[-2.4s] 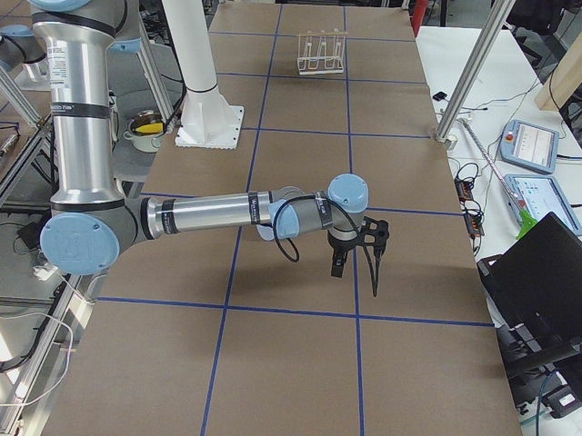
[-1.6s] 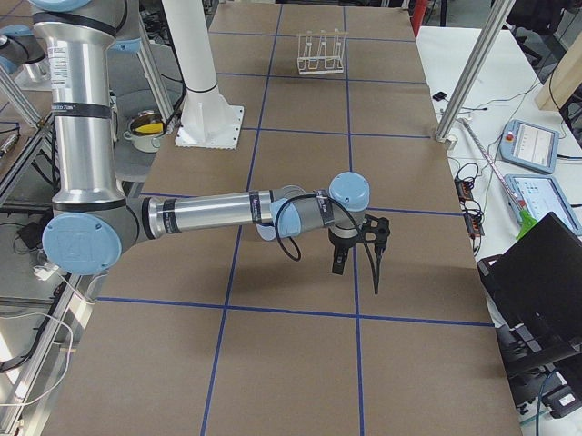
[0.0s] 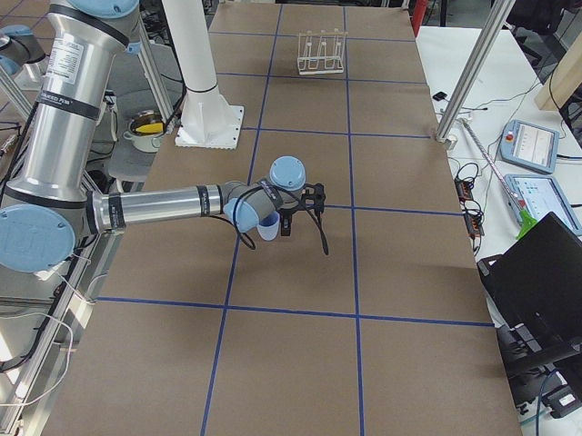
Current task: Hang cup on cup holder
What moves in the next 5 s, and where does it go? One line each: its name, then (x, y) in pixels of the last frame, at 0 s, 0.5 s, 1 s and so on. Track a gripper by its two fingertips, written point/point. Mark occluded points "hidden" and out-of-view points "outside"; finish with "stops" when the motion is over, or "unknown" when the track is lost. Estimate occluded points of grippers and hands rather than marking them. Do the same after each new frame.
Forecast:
robot's left gripper: outside outside outside outside outside outside (334, 1)/(334, 4) (338, 12)/(339, 14) (340, 19)/(345, 19) (338, 28)/(345, 24) (324, 41)/(331, 32)
robot's right gripper: (287, 202)/(287, 228) (271, 210)/(272, 235) (268, 218)/(270, 242) (265, 222)/(267, 241) (265, 230)/(265, 231) (271, 218)/(271, 219) (301, 187)/(301, 188) (323, 149)/(322, 150) (324, 122)/(324, 123) (313, 92)/(313, 93) (305, 68)/(305, 69)

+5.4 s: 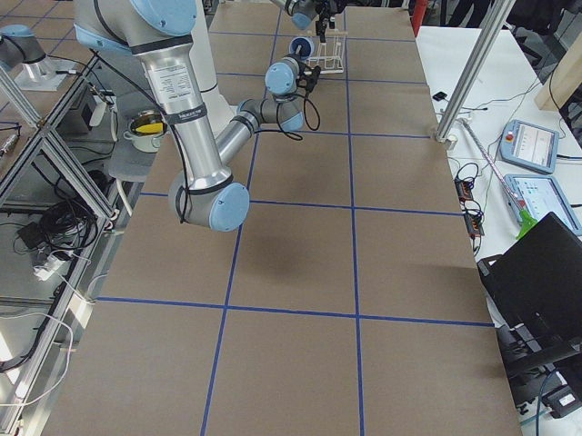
light blue cup: (301, 47) (298, 41) (296, 34) (294, 29) (293, 24) (291, 19) (291, 18) (292, 17) (292, 16) (292, 15) (297, 15)
robot's left gripper: (320, 43)/(329, 30) (316, 39)/(326, 22) (311, 33)/(323, 14) (306, 28)/(318, 8) (298, 28)/(309, 8) (293, 23)/(305, 4) (292, 24)/(304, 4) stops
robot's right gripper: (298, 58)/(297, 59) (293, 49)/(293, 50) (291, 42)/(290, 43) (289, 37)/(288, 38) (288, 30)/(287, 31) (286, 29)/(285, 30) (286, 27)/(286, 28) (287, 27)/(287, 28) (288, 26)/(287, 27) (293, 22)/(288, 30) (298, 17)/(288, 38)

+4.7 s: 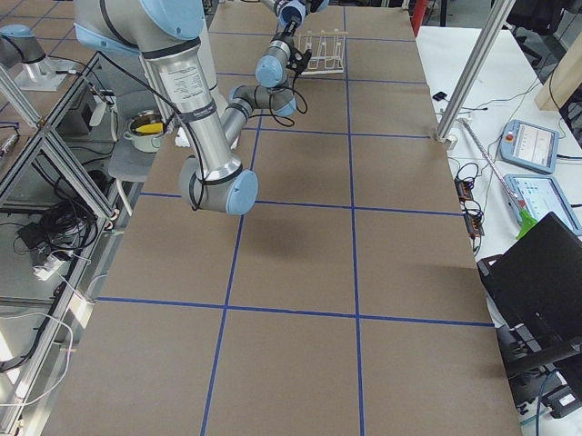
light blue cup: (292, 15) (299, 15) (309, 18) (326, 26) (339, 21) (353, 16) (353, 18) (346, 22) (340, 27) (339, 31) (341, 34)
robot's left gripper: (288, 20)/(299, 5) (293, 20)/(303, 5) (311, 28)/(317, 13) (328, 24)/(334, 15) (348, 13)/(352, 8) (353, 11)/(356, 10) (349, 11)/(351, 14) (334, 12)/(335, 20) (332, 19)/(334, 27) (336, 22)/(338, 30) (339, 25)/(340, 33)
robot's right gripper: (294, 20)/(288, 32) (300, 19)/(290, 41) (302, 35)/(294, 58) (305, 59)/(299, 83) (310, 72)/(307, 97) (319, 101)/(320, 126) (332, 136)/(337, 159) (339, 167)/(346, 188) (340, 179)/(348, 201) (341, 182)/(348, 204) (342, 185)/(349, 207)

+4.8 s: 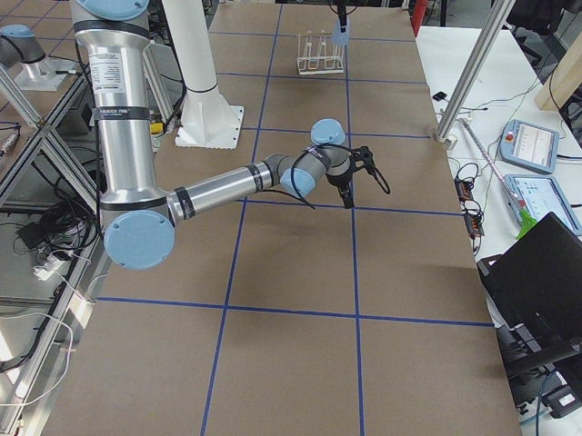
light blue cup: (341, 33) (341, 35) (341, 37) (340, 40) (338, 45) (336, 53) stops
robot's left gripper: (338, 24)/(340, 33) (340, 26)/(341, 35) (340, 28)/(341, 37) (338, 32)/(339, 41) (337, 34)/(338, 43) (336, 33)/(336, 44) (336, 17)/(337, 27) outside/(332, 8) outside/(331, 6) stops
robot's right gripper: (341, 184)/(349, 205) (342, 187)/(349, 209) (342, 188)/(349, 210) (343, 189)/(350, 210) (343, 190)/(350, 211) (343, 188)/(350, 210) (353, 193)/(359, 216) (360, 220)/(364, 245) (356, 224)/(360, 252) (345, 237)/(350, 265) (339, 240)/(345, 269)

